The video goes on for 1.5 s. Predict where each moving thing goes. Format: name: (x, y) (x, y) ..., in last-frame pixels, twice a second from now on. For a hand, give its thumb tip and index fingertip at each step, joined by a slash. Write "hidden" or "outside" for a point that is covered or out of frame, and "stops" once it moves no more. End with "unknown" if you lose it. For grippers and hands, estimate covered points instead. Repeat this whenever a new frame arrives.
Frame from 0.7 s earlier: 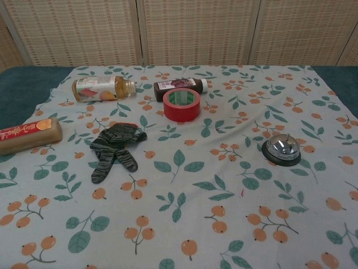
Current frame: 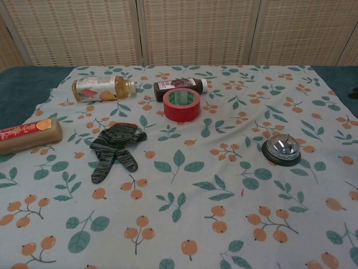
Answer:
black and silver robot hand: (357, 119)/(348, 95) (316, 134)/(275, 118) (313, 137)/(282, 122) (357, 118)/(352, 94)

